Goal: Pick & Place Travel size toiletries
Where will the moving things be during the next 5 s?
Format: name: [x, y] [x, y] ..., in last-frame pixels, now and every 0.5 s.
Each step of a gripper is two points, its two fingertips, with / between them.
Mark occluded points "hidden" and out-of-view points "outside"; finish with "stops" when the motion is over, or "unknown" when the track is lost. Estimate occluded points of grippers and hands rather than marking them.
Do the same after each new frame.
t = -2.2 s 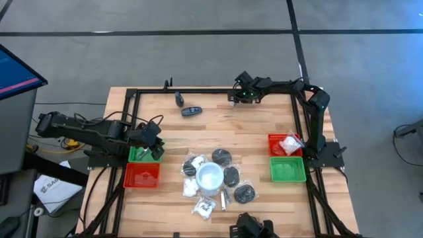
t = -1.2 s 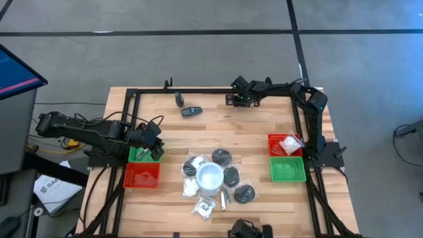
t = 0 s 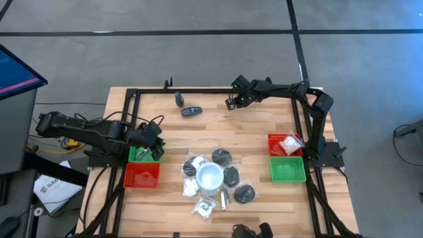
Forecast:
small wrapped silver nail clipper: hidden hidden hidden hidden [221, 109] [218, 113] [215, 118] [214, 121] [212, 123] stops
robot's left gripper: [163, 140]/[165, 143] [167, 140]/[168, 143] [176, 137]/[177, 141] [185, 134]/[186, 138] [197, 134]/[198, 139] [201, 126]/[202, 131] [206, 123]/[207, 128] [206, 119]/[209, 129] [209, 119]/[212, 130] [212, 120]/[215, 130] [213, 120]/[215, 128]
robot's right gripper: [236, 105]/[236, 105] [235, 102]/[235, 102] [233, 97]/[233, 97] [229, 100]/[229, 100] [225, 107]/[225, 107] [219, 116]/[219, 116] [217, 119]/[217, 119] [215, 122]/[215, 122] [214, 125]/[214, 125] stops

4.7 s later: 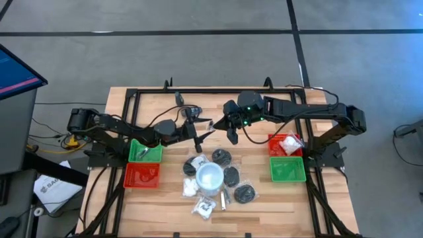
small wrapped silver nail clipper: [211, 126] [211, 126] [210, 126] [208, 128] [199, 135] [186, 139] [175, 141] hidden hidden hidden [153, 153]
robot's left gripper: [213, 119]/[215, 129] [213, 121]/[215, 127] [214, 124]/[214, 125] [213, 126]/[213, 127] [202, 134]/[202, 135] [186, 139]/[187, 140] [173, 146]/[174, 146] [160, 151]/[160, 152] [149, 153]/[150, 155] [146, 153]/[147, 155] [146, 150]/[149, 155]
robot's right gripper: [213, 127]/[213, 127] [213, 127]/[213, 127] [213, 127]/[213, 127] [214, 126]/[214, 126] [222, 125]/[222, 122] [226, 123]/[226, 120] [230, 119]/[230, 117] stops

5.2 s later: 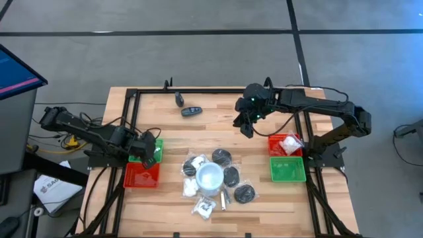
robot's left gripper: [149, 151]/[152, 156] [158, 152]/[161, 156] [170, 152]/[172, 156] [172, 151]/[174, 156] stops
robot's right gripper: [233, 127]/[233, 124] [237, 141]/[237, 139] [240, 150]/[241, 147] [235, 152]/[236, 150] [237, 154]/[238, 152] [235, 157]/[237, 154] [230, 161]/[233, 157] [230, 159]/[232, 156] [227, 160]/[229, 157] [223, 160]/[224, 158] [223, 159]/[223, 159]

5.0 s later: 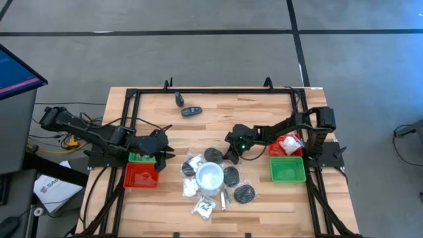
black round item in plastic wrap: [213, 156] [213, 148] [212, 142] [209, 137] [205, 132] [204, 129] [204, 129] [204, 129] [204, 130] [200, 132] [187, 141]
robot's left gripper: [174, 151]/[175, 155] [176, 148]/[177, 153] [181, 141]/[182, 146] [185, 132]/[187, 137] [192, 133]/[194, 140] [197, 126]/[199, 135] [204, 124]/[206, 132] [205, 127]/[206, 132] [205, 129]/[205, 131] [203, 129]/[203, 131] [188, 143]/[188, 144]
robot's right gripper: [223, 159]/[223, 159] [222, 152]/[222, 152] [222, 144]/[222, 144] [217, 139]/[217, 139] [214, 135]/[214, 135] [213, 133]/[213, 133] [213, 133]/[213, 133] [213, 133]/[213, 133] [214, 134]/[214, 133] [215, 133]/[215, 128] [220, 131]/[220, 126]

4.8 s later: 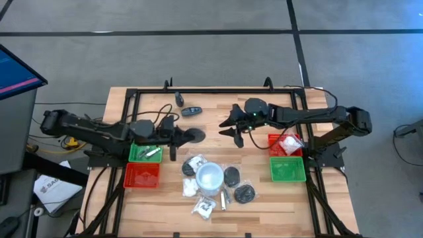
black round item in plastic wrap: [194, 136] [177, 150] [164, 161] [150, 168] [142, 171] stops
robot's left gripper: [195, 136]/[195, 137] [178, 152]/[178, 153] [165, 163]/[165, 163] [152, 169]/[153, 169] [138, 172]/[139, 173] [133, 177]/[134, 178] [133, 177]/[135, 178] [132, 176]/[137, 178] [133, 174]/[139, 177] [133, 173]/[138, 177] [137, 171]/[140, 173]

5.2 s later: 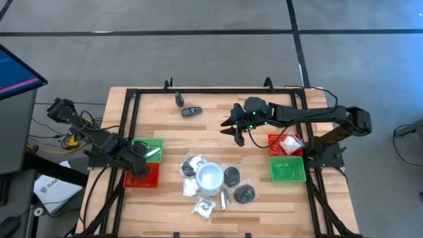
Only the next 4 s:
robot's left gripper: [137, 170]/[141, 173] [141, 164]/[146, 167] [147, 152]/[154, 156] [167, 139]/[172, 145] [179, 137]/[183, 144] stops
robot's right gripper: [220, 132]/[220, 127] [219, 137]/[219, 132] [219, 139]/[219, 133] [228, 144]/[228, 139] [234, 154]/[234, 149] [237, 164]/[238, 159] [238, 164]/[240, 161] stops

